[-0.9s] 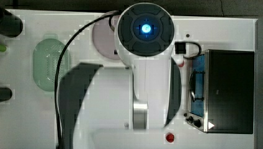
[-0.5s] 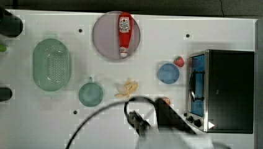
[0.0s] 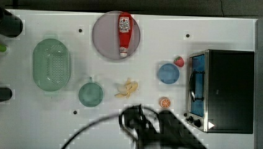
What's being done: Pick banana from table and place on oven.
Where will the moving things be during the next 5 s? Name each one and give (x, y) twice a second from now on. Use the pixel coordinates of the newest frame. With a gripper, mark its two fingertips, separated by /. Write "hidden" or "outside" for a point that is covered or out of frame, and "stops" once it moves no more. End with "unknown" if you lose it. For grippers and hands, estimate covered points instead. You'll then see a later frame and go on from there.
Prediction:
peeled yellow banana: (127, 89) (127, 89) (127, 89) hidden hidden hidden hidden hidden hidden (177, 59) (221, 66)
gripper: (163, 139)/(139, 113) (147, 106)/(132, 89) (143, 102)/(129, 88) (136, 94)/(124, 82) (132, 105)/(121, 93) (127, 95)/(122, 90) (128, 94)/(124, 89) (130, 83)/(125, 77) (138, 86)/(131, 77) (179, 84)/(172, 75) (231, 87)/(224, 79)

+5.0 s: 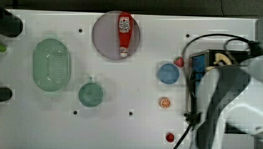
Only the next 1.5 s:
peeled yellow banana: (220, 65) (230, 84) (240, 89) hidden
gripper: (227, 87)/(220, 79) (246, 112)/(239, 105) outside/(247, 91) (251, 105)/(231, 89)

